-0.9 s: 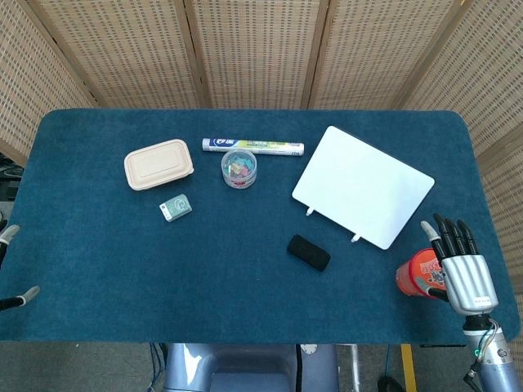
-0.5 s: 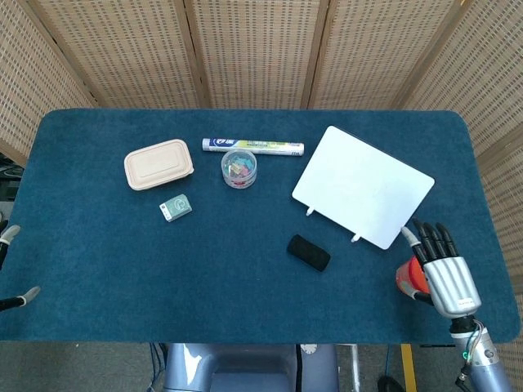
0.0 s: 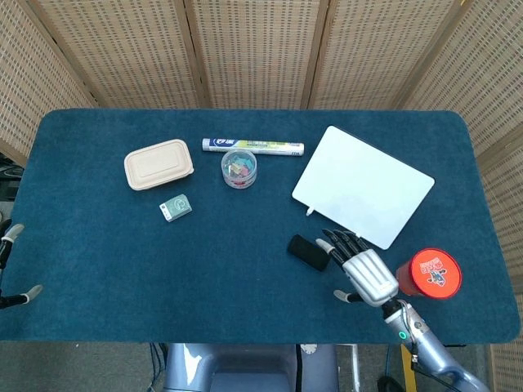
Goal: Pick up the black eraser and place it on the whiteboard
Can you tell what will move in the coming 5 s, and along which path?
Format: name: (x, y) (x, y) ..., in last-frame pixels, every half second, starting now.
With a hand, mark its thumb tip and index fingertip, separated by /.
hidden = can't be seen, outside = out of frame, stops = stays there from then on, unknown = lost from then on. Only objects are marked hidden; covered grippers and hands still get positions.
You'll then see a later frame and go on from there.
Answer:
black eraser: (309, 252) (309, 252) (309, 252) (309, 252) (308, 249) (307, 230) (339, 189) (354, 179) (358, 179) stops
right robot hand: (335, 292)/(317, 240) (321, 280)/(308, 238) (315, 272)/(307, 237) (312, 268)/(307, 237) (308, 263)/(305, 235) (308, 245)/(305, 217) (341, 205)/(338, 178) (356, 195)/(354, 167) (359, 196)/(358, 156) (365, 207)/(367, 156) (374, 223)/(378, 168)

